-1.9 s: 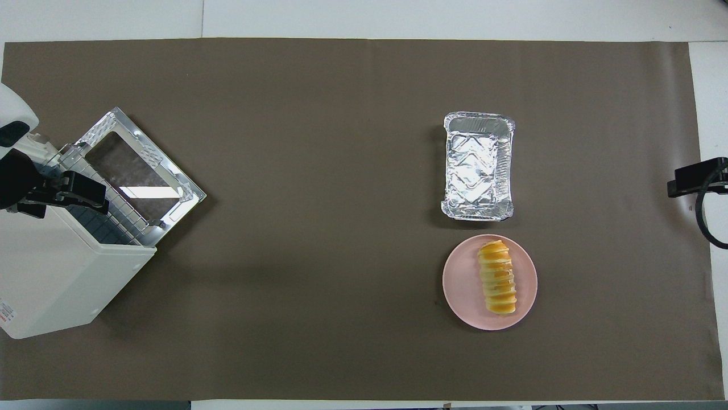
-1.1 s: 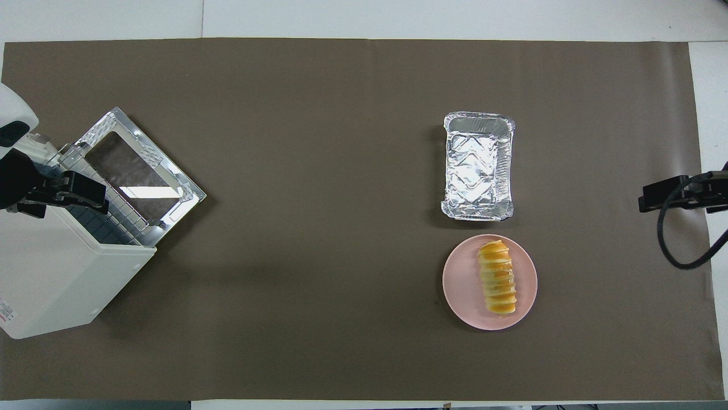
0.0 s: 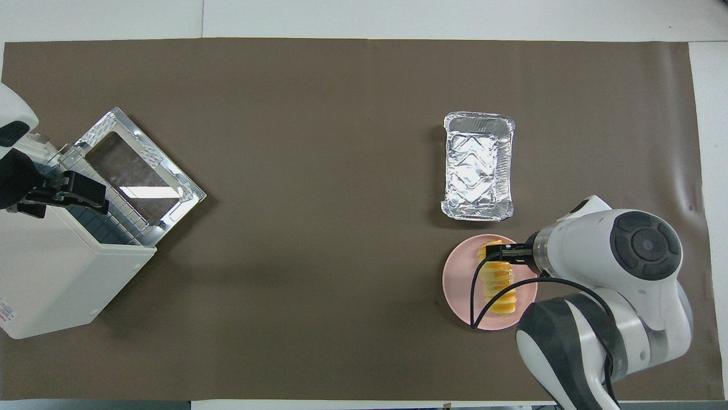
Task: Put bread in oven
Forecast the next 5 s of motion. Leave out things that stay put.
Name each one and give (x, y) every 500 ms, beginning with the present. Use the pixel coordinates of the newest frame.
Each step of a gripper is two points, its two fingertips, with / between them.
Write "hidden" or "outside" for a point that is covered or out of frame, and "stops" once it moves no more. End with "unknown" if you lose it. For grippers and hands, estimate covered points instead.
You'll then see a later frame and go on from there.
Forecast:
ridged yellow bread roll: (497, 277) (497, 277) (496, 277) (508, 260) (520, 244) (503, 181) (489, 155) (473, 162) (465, 173) stops
robot's right gripper: (536, 256)/(491, 255) (524, 266)/(484, 264) (502, 268)/(485, 267) (495, 269)/(492, 269) (519, 246)/(515, 245) (508, 169)/(504, 169) (495, 138)/(492, 137) (478, 151)/(475, 150) (469, 164)/(466, 163) (488, 161)/(458, 156) (527, 159)/(487, 152)

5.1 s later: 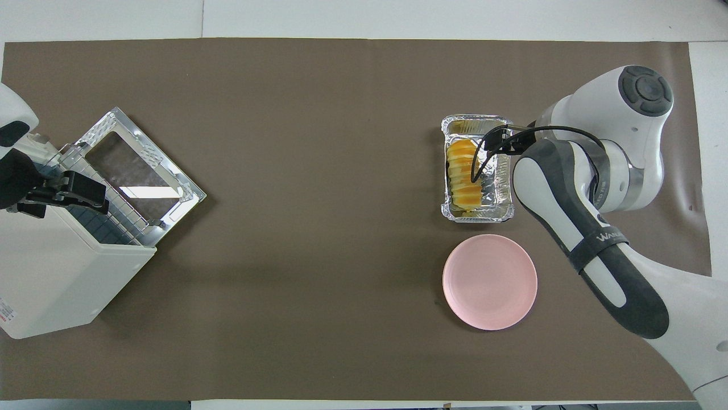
ridged yellow bread roll: (464, 174) (464, 174) (467, 175) (428, 148) (375, 143) (341, 153) stops
aluminium foil tray: (477, 169) (477, 169) (481, 170) (440, 142) (383, 136) (348, 146) stops
robot's left gripper: (101, 206)/(42, 211) (101, 206)/(41, 211) (101, 206)/(41, 211) (101, 206)/(41, 211) (101, 206)/(41, 211) (101, 206)/(41, 211) (101, 206)/(41, 211) (101, 206)/(41, 211) (103, 198)/(42, 206) (132, 159)/(72, 165) (299, 132)/(248, 133)
robot's right gripper: (531, 161)/(491, 153) (527, 179)/(495, 171) (511, 181)/(503, 180) (481, 151)/(480, 151) (405, 143)/(404, 143) (378, 157)/(378, 157) (388, 156)/(377, 155) (459, 130)/(414, 125) (594, 153)/(538, 152) (638, 178)/(580, 179) (666, 176)/(608, 174)

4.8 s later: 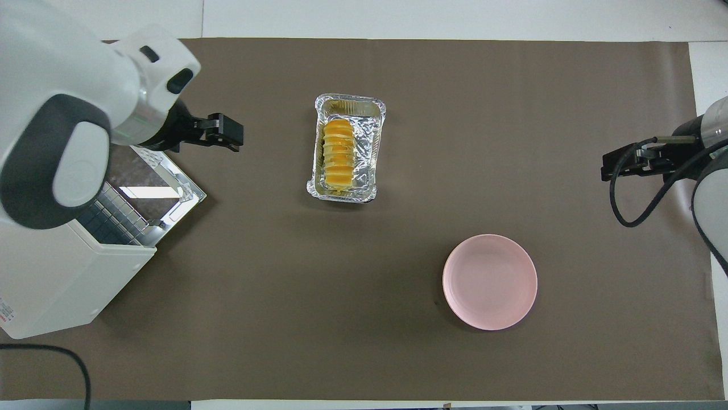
ridged yellow bread roll: (338, 155) (338, 155) (338, 155) (338, 155) (338, 155) (314, 154) (263, 152) (220, 153) (170, 157) (113, 164) (86, 175)
aluminium foil tray: (346, 148) (346, 148) (346, 148) (346, 148) (346, 148) (321, 148) (265, 146) (219, 148) (169, 152) (112, 160) (83, 173)
robot's left gripper: (233, 142)/(178, 144) (358, 139)/(312, 137) (388, 157)/(346, 154) (395, 165)/(360, 162) (389, 163)/(366, 162) (374, 162)/(373, 162) (334, 155)/(334, 155) (244, 136)/(243, 136) (191, 133)/(190, 133) (134, 138)/(134, 138) (110, 149)/(110, 149)

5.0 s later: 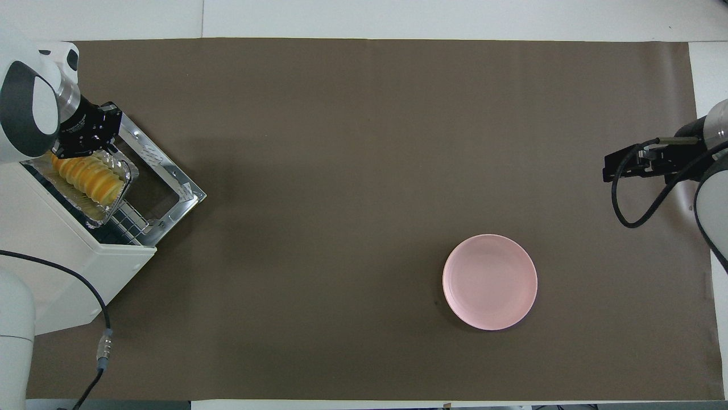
ridged yellow bread roll: (86, 175) (83, 182) (98, 191) (82, 198) (75, 202) (78, 206) stops
aluminium foil tray: (83, 173) (80, 180) (94, 188) (79, 192) (72, 194) stops
robot's left gripper: (110, 149)/(110, 150) (111, 158)/(110, 159) (124, 163)/(124, 164) (101, 173)/(100, 174) (99, 181)/(98, 182) (100, 182)/(96, 185) (113, 160)/(76, 187) (87, 118)/(34, 139) (59, 163)/(1, 167) (80, 188)/(23, 188) (80, 206)/(21, 201)

